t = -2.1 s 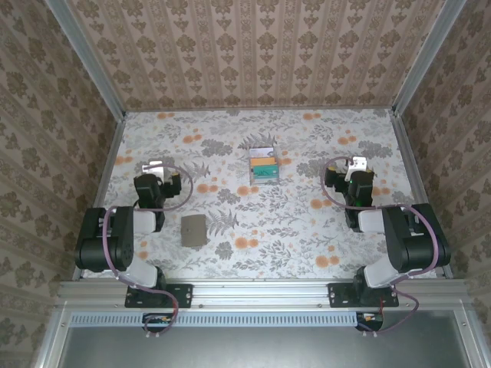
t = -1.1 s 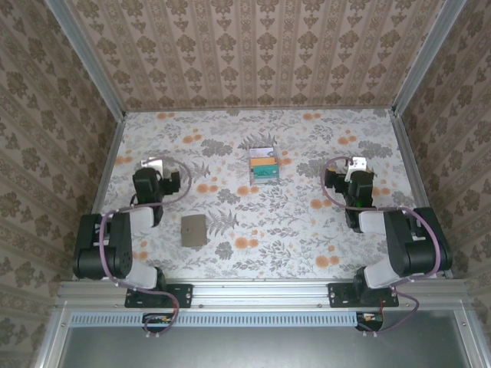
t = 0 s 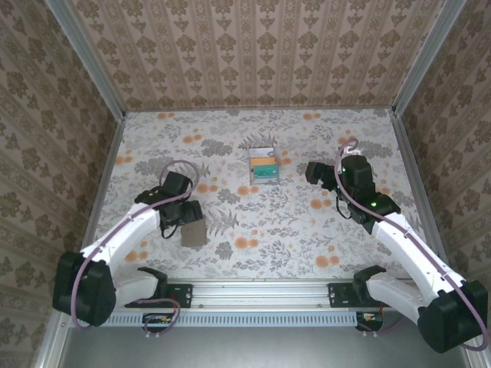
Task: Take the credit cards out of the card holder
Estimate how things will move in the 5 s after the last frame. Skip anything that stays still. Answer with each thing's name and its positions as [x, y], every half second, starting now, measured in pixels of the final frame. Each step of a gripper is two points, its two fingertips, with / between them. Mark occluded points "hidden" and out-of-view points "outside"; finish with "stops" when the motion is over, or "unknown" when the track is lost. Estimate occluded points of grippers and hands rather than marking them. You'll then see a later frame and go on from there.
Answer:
grey-brown card holder: [194, 231] [194, 231] [194, 231] [203, 230] [217, 227] [236, 220] stops
robot's left gripper: [172, 221]/[195, 214] [180, 228]/[193, 227] [183, 229]/[195, 228] [186, 229]/[186, 229] [214, 214]/[214, 214] [230, 201]/[230, 201] [221, 205]/[221, 205] [213, 212]/[213, 212] stops
robot's right gripper: [313, 165]/[339, 171] [296, 178]/[324, 178] [288, 183]/[317, 181] [286, 182]/[314, 179] [284, 183]/[312, 181] [267, 193]/[292, 193] [244, 207]/[262, 211] [249, 210]/[262, 213] [255, 214]/[263, 216] stops

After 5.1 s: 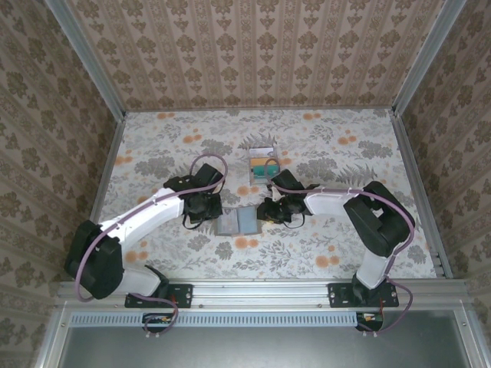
grey-brown card holder: [238, 220] [237, 220] [236, 219] [246, 221] [255, 224] [254, 223] stops
white credit card: [228, 221] hidden hidden hidden hidden hidden hidden hidden hidden hidden [245, 219]
robot's left gripper: [213, 215]/[213, 215] [213, 216]/[213, 216] [221, 217]/[221, 217] [223, 217]/[223, 217] [221, 208]/[236, 206] [240, 214]/[246, 214] [236, 222]/[242, 221] [234, 225]/[243, 224] [240, 224]/[250, 223] [247, 219]/[257, 218] [254, 215]/[261, 214]
robot's right gripper: [258, 218]/[263, 219] [256, 217]/[257, 217] [248, 209]/[249, 209] [267, 217]/[268, 217] [275, 221]/[276, 221] [275, 220]/[275, 220] [273, 218]/[273, 219] [272, 219]/[273, 219] [272, 218]/[273, 219] [272, 219]/[273, 219] [274, 216]/[278, 217]

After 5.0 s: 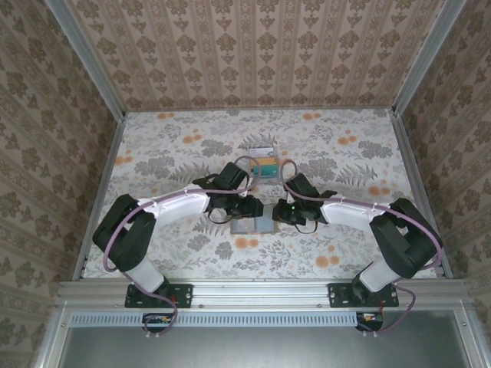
white credit card: [245, 219] [245, 219] [246, 219] [247, 219] [248, 219] [249, 219] [250, 219] [251, 219] [252, 219] stops
robot's left gripper: [254, 215]/[261, 214] [239, 219]/[244, 218] [237, 220]/[243, 219] [239, 220]/[245, 219] [241, 220]/[246, 219] [241, 220]/[246, 219] [241, 220]/[246, 219] [241, 221]/[247, 220] [242, 221]/[246, 220] stops
robot's right gripper: [274, 217]/[278, 218] [271, 207]/[273, 208] [270, 216]/[272, 216] [270, 217]/[272, 217] [262, 214]/[265, 215] [256, 216]/[259, 217] [260, 218]/[264, 219] [258, 217]/[261, 218] [258, 218]/[258, 218] [262, 218]/[263, 218] [260, 216]/[263, 217]

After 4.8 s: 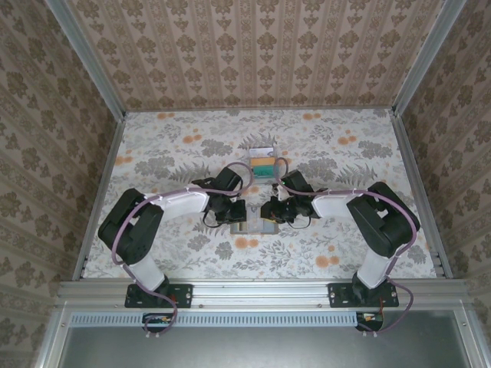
white credit card: [255, 218] [259, 218] [271, 212] [274, 185] [262, 157] hidden hidden hidden [262, 153] stops
robot's left gripper: [242, 221]/[243, 221] [242, 221]/[243, 221] [241, 220]/[242, 220] [232, 205]/[245, 202] [204, 189]/[228, 182] [192, 191]/[216, 182] [189, 195]/[213, 185] [188, 196]/[212, 187] [189, 196]/[212, 186] [204, 197]/[225, 190] [228, 212]/[241, 209]
robot's right gripper: [260, 216]/[264, 217] [261, 216]/[262, 216] [279, 213]/[279, 214] [281, 179]/[282, 179] [272, 155]/[273, 155] [263, 146]/[263, 145] [263, 152]/[263, 151] [262, 154]/[263, 150] [261, 148]/[263, 141] [264, 152]/[269, 146] [276, 205]/[280, 204]

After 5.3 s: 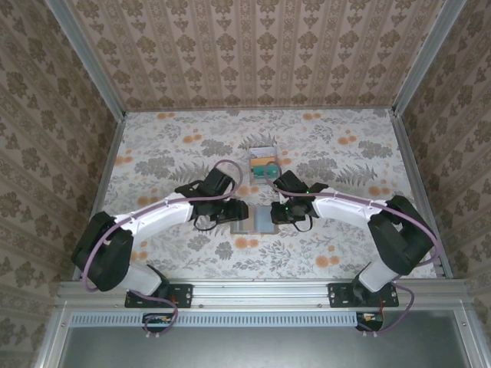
robot's left gripper: [234, 218]/[245, 215] [236, 221]/[245, 219] [236, 223]/[245, 222] [241, 223]/[253, 221] [246, 218]/[259, 217] [257, 216]/[266, 215] [250, 215]/[258, 214] [242, 217]/[243, 217] stops
robot's right gripper: [274, 219]/[278, 218] [276, 223]/[277, 222] [276, 222]/[276, 222] [276, 223]/[276, 223] [276, 223]/[276, 223] [280, 222]/[280, 222] [278, 219]/[280, 220] [261, 216]/[264, 217] [256, 218]/[260, 218] [256, 218]/[257, 218] [262, 217]/[263, 217]

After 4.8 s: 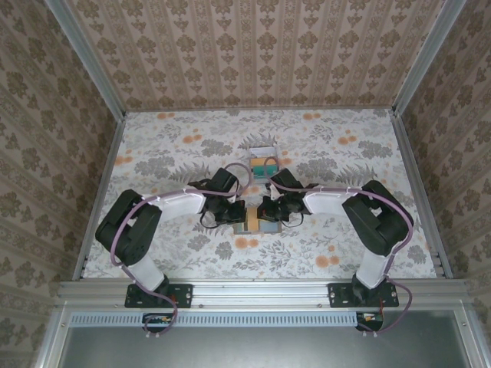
orange credit card with black stripe: [252, 219] [252, 219] [251, 219] [251, 219] [255, 218] [265, 216] [276, 198] [272, 177] [261, 160] [262, 162] hidden
robot's left gripper: [243, 221]/[243, 221] [243, 221]/[243, 221] [243, 221]/[243, 221] [243, 221]/[243, 221] [241, 220]/[241, 220] [240, 219]/[240, 219] [239, 218]/[239, 218] [220, 203]/[244, 200] [192, 198]/[217, 192] [185, 201]/[210, 194] [184, 202]/[209, 194]
robot's right gripper: [258, 217]/[259, 217] [260, 217]/[262, 218] [257, 219]/[260, 220] [256, 220]/[257, 220] [260, 218]/[261, 218] [270, 216]/[270, 216] [279, 199]/[279, 199] [281, 175]/[282, 175] [267, 156]/[267, 155] stops

